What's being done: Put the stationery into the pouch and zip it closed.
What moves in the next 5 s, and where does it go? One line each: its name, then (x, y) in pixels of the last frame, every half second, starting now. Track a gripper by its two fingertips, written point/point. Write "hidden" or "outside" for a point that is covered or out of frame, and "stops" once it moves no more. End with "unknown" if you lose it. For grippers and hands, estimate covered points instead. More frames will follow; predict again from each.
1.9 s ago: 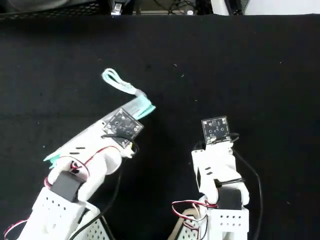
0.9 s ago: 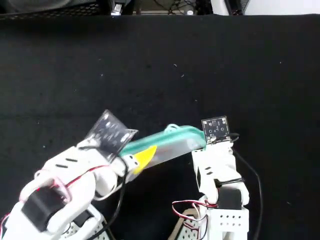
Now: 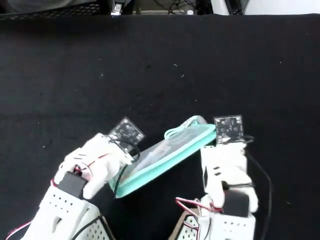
translucent pouch with mint trim: (163, 159) (172, 183) (172, 183) (171, 180) (169, 176) stops
left gripper: (125, 155)/(118, 152) (127, 163)/(122, 160) (134, 180)/(129, 176) (121, 174)/(116, 171) (84, 150)/(77, 149) (68, 151)/(61, 151) (75, 158)/(68, 157) (80, 164)/(74, 163) stops
right gripper: (211, 142)/(218, 141) (230, 122)/(237, 122) (224, 131)/(230, 130) (219, 137)/(225, 136) (226, 143)/(233, 143) (231, 152)/(237, 153) (212, 156)/(218, 155) (197, 158)/(203, 157) (200, 153)/(206, 152) (221, 160)/(228, 160) (202, 159)/(208, 157)

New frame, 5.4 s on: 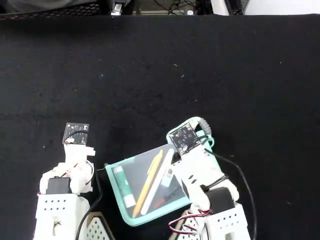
right gripper: (177, 155)/(182, 152) (202, 152)/(208, 151) (206, 156)/(212, 154) (192, 159)/(199, 158) (188, 160)/(194, 158) (183, 160)/(189, 158) (186, 159)/(192, 158) (191, 159)/(198, 158) (197, 158)/(203, 158) stops

